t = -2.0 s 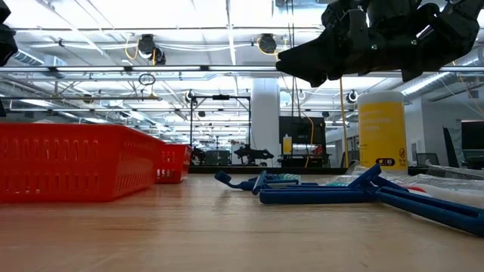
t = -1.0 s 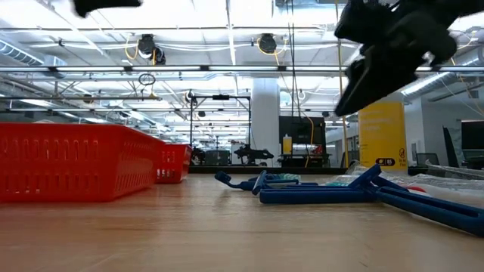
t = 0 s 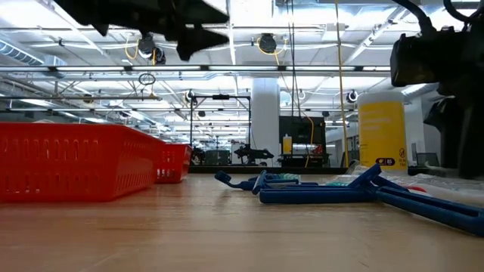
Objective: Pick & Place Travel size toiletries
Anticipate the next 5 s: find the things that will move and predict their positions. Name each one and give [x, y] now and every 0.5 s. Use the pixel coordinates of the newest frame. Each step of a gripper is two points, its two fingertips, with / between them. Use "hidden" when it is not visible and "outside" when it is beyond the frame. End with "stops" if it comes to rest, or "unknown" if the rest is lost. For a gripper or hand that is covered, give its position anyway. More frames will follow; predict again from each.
wrapped blue toothbrush: [423, 173] [420, 176] [398, 175] [357, 117] [307, 63] [291, 42] [291, 39] [292, 39] [292, 39] [254, 38] [191, 37]
wrapped green toothbrush: [327, 183] [325, 183] [319, 184] stops
blue disposable razor: [299, 187] [296, 187] [267, 188] [255, 189] stops
blue disposable razor: [261, 184] [261, 184] [250, 181] [246, 181] stops
robot's left gripper: [230, 39]/[229, 21] [242, 31]/[239, 11] [242, 27]/[238, 5] [242, 28]/[238, 6] [241, 32]/[239, 16] [249, 30]/[252, 15] [279, 32]/[287, 18] [280, 15]/[287, 1] [281, 16]/[286, 6] [283, 11]/[284, 9] [226, 9]/[227, 7]
robot's right gripper: [460, 171]/[447, 177] [459, 205]/[445, 205] [434, 195]/[432, 193] [374, 132]/[374, 132] [308, 67]/[308, 67] [292, 47]/[292, 47] [291, 44]/[291, 44] [291, 46]/[291, 47] [291, 46]/[291, 47] [291, 49]/[291, 50] [293, 46]/[290, 56]

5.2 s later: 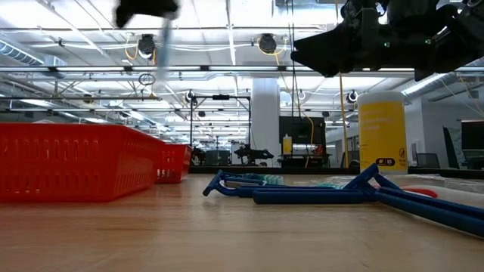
wrapped red toothbrush: [435, 193] [435, 193] [435, 193] [435, 193] [435, 193] [435, 193] [436, 193] [422, 177] [397, 150] [372, 123] [283, 88]
robot's left gripper: [180, 14]/[181, 11] [59, 34]/[61, 30] outside [7, 92]/[21, 84] [106, 42]/[112, 29] outside [253, 1]/outside outside outside [119, 22]/[119, 22] [119, 52]/[119, 52]
robot's right gripper: [294, 46]/[290, 56] [294, 52]/[290, 61] [294, 53]/[290, 61] [294, 53]/[290, 61] [295, 82]/[289, 89] [371, 83]/[351, 97] outside/[442, 170] [478, 217]/[454, 208] [440, 200]/[439, 200] [408, 138]/[408, 138] [287, 102]/[287, 102]

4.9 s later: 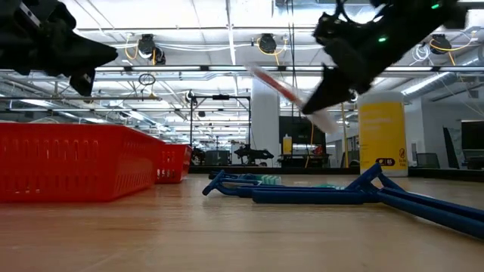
wrapped red toothbrush: [291, 97] [249, 50] [236, 44] [227, 42] [222, 39] [223, 33] [207, 26] [167, 16] [80, 20] [26, 45] [16, 77]
robot's left gripper: [119, 55]/[118, 54] [120, 61]/[119, 60] [135, 47]/[129, 37] [186, 37]/[180, 13] [231, 27]/[233, 7] [231, 25]/[232, 9] [231, 29]/[231, 28] [193, 15]/[194, 14] [110, 18]/[110, 16] [9, 79]/[10, 77] outside
robot's right gripper: [307, 111]/[307, 111] [255, 76]/[255, 76] [239, 67]/[240, 67] [222, 63]/[222, 64] [221, 54]/[222, 54] [221, 47]/[222, 48] [221, 53]/[223, 59] [220, 46]/[226, 64] [227, 59]/[231, 75] [229, 64]/[233, 79] [229, 64]/[233, 79]

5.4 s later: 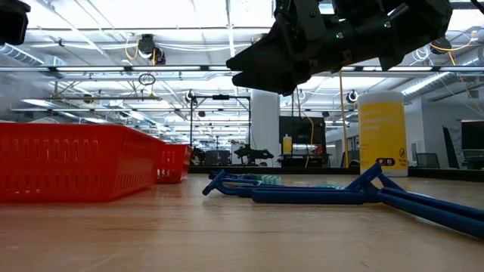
wrapped red toothbrush: [8, 102] [11, 108] [14, 115] stops
wrapped green toothbrush: [316, 184] [316, 184] [316, 184] [323, 185] [333, 186] [333, 186] [319, 172] [274, 99] [241, 33] [242, 29] [240, 39]
robot's left gripper: outside [35, 97]/[40, 68] [96, 27]/[94, 1] outside [170, 35]/[162, 7] [177, 46]/[173, 21] [179, 49]/[178, 26] [200, 59]/[201, 38] [218, 33]/[220, 12] [224, 12]/outside [226, 6]/[226, 4]
robot's right gripper: [229, 65]/[233, 80] [243, 75]/[244, 87] [303, 119]/[298, 125] [322, 165]/[316, 167] [336, 188]/[330, 183] [347, 198]/[342, 194] [331, 188]/[331, 187] [271, 99]/[271, 99] [238, 24]/[239, 25] stops

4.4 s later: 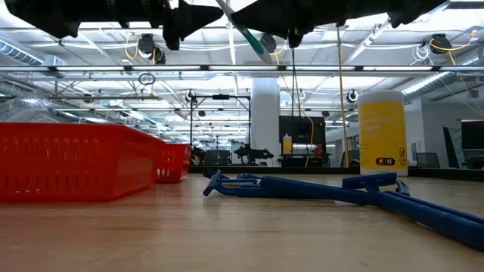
wrapped green toothbrush: [242, 26] [240, 37] [213, 50] [108, 69] [10, 87] [7, 101] [4, 116] stops
blue disposable razor: [333, 191] [333, 191] [333, 191] [333, 191] [333, 191] [333, 191] [333, 191] [333, 191] [333, 191] [325, 190] [309, 189]
blue disposable razor: [422, 212] [422, 212] [422, 212] [422, 212] [422, 212] [422, 212] [422, 212] [422, 212] [422, 212] [413, 212] [395, 214]
robot's left gripper: [224, 11]/outside [226, 9]/[226, 2] [222, 6]/[222, 5] [131, 41]/[131, 40] [32, 72]/[32, 71] outside outside outside outside [145, 43]/[121, 16] [150, 33]/[135, 8]
robot's right gripper: [237, 21]/[237, 22] [237, 23]/[237, 23] [241, 44]/[244, 53] [251, 68]/[257, 79] [252, 69]/[256, 79] [252, 69]/[256, 79] [252, 69]/[256, 79] [260, 54]/[258, 71] [301, 71]/[290, 94] [401, 73]/[356, 116] [418, 192]/[374, 203]

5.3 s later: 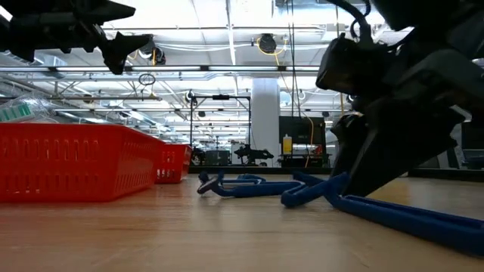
blue disposable razor: [310, 190] [308, 190] [311, 190] [306, 192] [316, 187] [325, 181] [321, 167] [284, 118] [235, 44] [223, 38] [223, 48]
blue disposable razor: [401, 215] [401, 215] [401, 215] [401, 215] [410, 212] [418, 208] [432, 206] [450, 204] stops
blue disposable razor: [250, 188] [247, 188] [242, 189] [242, 189] [240, 189] stops
robot's left gripper: [151, 39]/[136, 13] [150, 46]/[136, 20] [150, 46]/[136, 20] [150, 46]/[136, 20] [150, 47]/[137, 19] [150, 47]/[137, 19] [150, 47]/[137, 20] [150, 47]/[137, 20] [150, 47]/[137, 20] [153, 47]/[142, 18] [173, 83]/[172, 52]
robot's right gripper: [342, 190]/[329, 189] [326, 149]/[312, 149] [310, 178]/[295, 173] [333, 191]/[322, 186] [306, 176]/[297, 173] [304, 177]/[299, 175] [301, 176]/[301, 176] [264, 129]/[264, 129] [217, 53]/[217, 53] [211, 48]/[211, 48] [226, 38]/[226, 38]

